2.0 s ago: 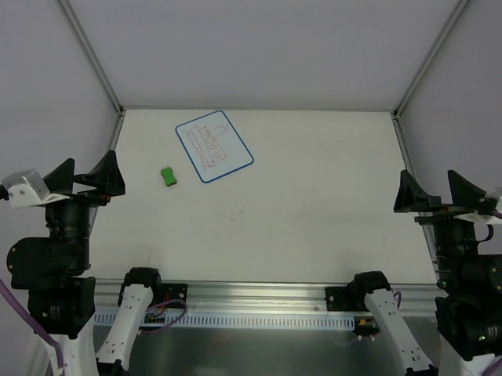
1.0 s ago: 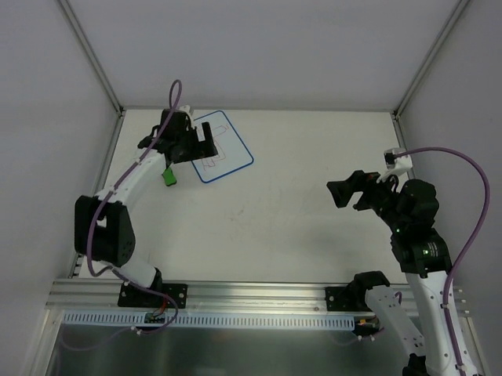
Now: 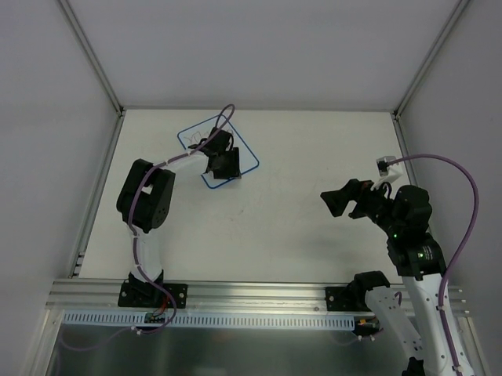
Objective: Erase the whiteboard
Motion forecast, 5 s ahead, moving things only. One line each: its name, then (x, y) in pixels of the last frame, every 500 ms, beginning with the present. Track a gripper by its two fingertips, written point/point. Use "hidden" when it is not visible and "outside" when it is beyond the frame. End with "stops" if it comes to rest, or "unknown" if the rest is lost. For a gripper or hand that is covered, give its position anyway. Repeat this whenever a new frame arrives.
blue-framed whiteboard: (218, 151) (246, 195) (250, 204) stops
green eraser: hidden (169, 176) (169, 176) (168, 176) (166, 176) (165, 176) (165, 176) (166, 176) (173, 175) (208, 173) (219, 178)
robot's left gripper: (231, 179)/(241, 178) (271, 231)/(283, 235) (215, 176)/(239, 172) (165, 173)/(182, 163) (163, 174)/(176, 166) (159, 173)/(173, 165) (156, 176)/(167, 169) (160, 178)/(167, 175) (169, 174)/(177, 171) (212, 167)/(220, 168) (218, 178)/(225, 179)
robot's right gripper: (323, 193)/(346, 190) (324, 194)/(347, 192) (323, 202)/(345, 208) (321, 204)/(343, 210) (319, 208)/(341, 213) (318, 209)/(340, 215) (317, 210)/(339, 216) (317, 210)/(339, 216) (311, 213)/(333, 219) (301, 211)/(317, 214) (294, 210)/(301, 211)

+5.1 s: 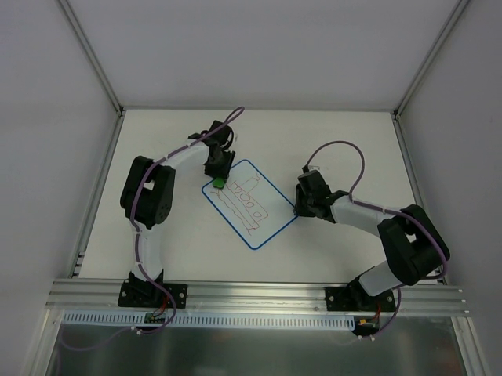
green eraser: (220, 179) (220, 181) (220, 181) (230, 186) (250, 197) (217, 181) (237, 183) (218, 183) (231, 177) stops
robot's left gripper: (219, 178)/(226, 180) (217, 179)/(225, 181) (217, 179)/(226, 181) (217, 180)/(225, 182) (247, 194)/(254, 197) (207, 178)/(214, 178) (240, 184)/(247, 186) (216, 183)/(223, 183) (227, 176)/(234, 178) (252, 179)/(258, 182) (242, 189)/(249, 190)

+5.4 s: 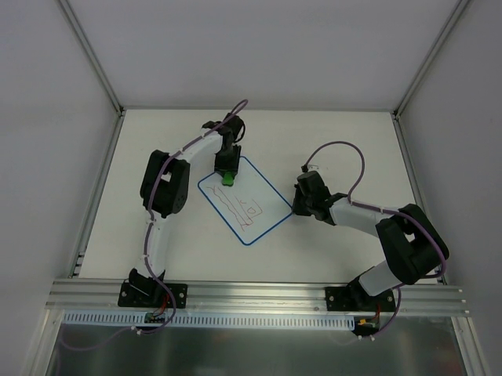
green eraser: (228, 177) (247, 179) (241, 172) (241, 171) (256, 180) (238, 197) (245, 208) (238, 205) (243, 203) (249, 206) (250, 207)
robot's left gripper: (227, 177)/(234, 178) (248, 177)/(255, 179) (243, 173)/(250, 174) (233, 169)/(240, 171) (254, 180)/(260, 183) (234, 196)/(241, 198) (242, 206)/(250, 209) (234, 203)/(241, 204) (228, 193)/(235, 194) (248, 204)/(256, 207) (241, 205)/(257, 210)

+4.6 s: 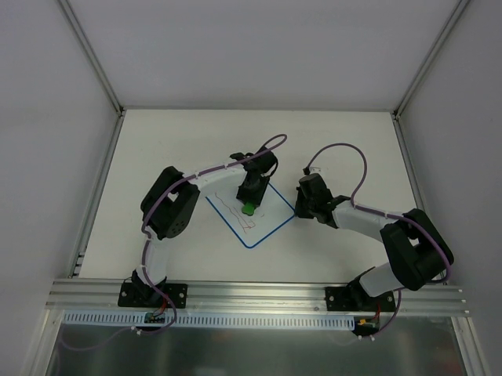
green eraser: (250, 207) (250, 207) (250, 207) (249, 207) (252, 208) (259, 211) (252, 214) (246, 217) (236, 212) (228, 206) (218, 199)
robot's left gripper: (248, 204)/(256, 207) (242, 204)/(256, 209) (246, 201)/(258, 205) (247, 203)/(254, 205) (247, 203)/(254, 205) (261, 209)/(267, 212) (236, 203)/(242, 204) (258, 223)/(264, 226) (217, 203)/(224, 203) (250, 227)/(257, 230) (225, 214)/(231, 215)

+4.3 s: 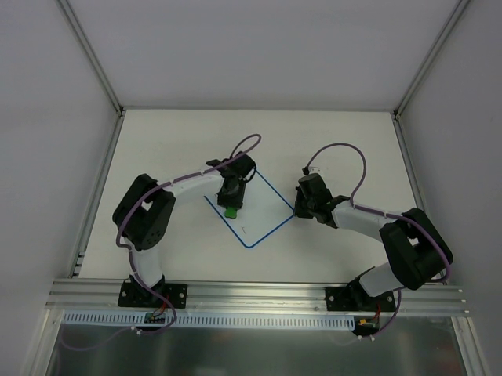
green eraser: (232, 209) (223, 203) (213, 196) (202, 188) (218, 187) (212, 185) (213, 187) (246, 215) (214, 198) (214, 193) (211, 187)
robot's left gripper: (230, 208)/(237, 209) (248, 229)/(254, 230) (213, 205)/(220, 205) (199, 187)/(205, 186) (211, 185)/(218, 186) (227, 191)/(233, 191) (212, 188)/(218, 188) (242, 213)/(248, 213) (213, 198)/(219, 198) (248, 210)/(254, 211) (199, 185)/(205, 183)

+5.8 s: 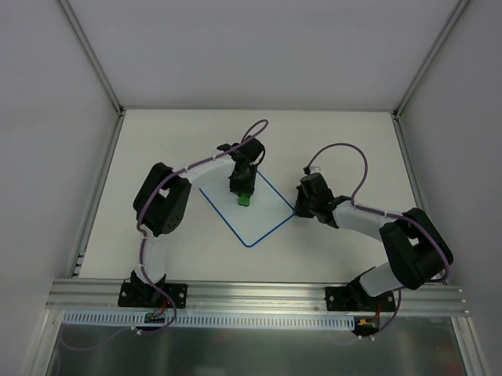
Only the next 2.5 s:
green eraser: (245, 197) (172, 161) (162, 182) stops
robot's left gripper: (242, 194)/(248, 195) (168, 160)/(174, 158) (159, 182)/(165, 179) (150, 182)/(173, 170) (109, 155)/(144, 148) (79, 168)/(120, 161)
robot's right gripper: (295, 209)/(295, 209) (288, 210)/(312, 210) (314, 193)/(342, 192) (338, 189)/(369, 189) (375, 172)/(412, 173) (397, 173)/(438, 175)

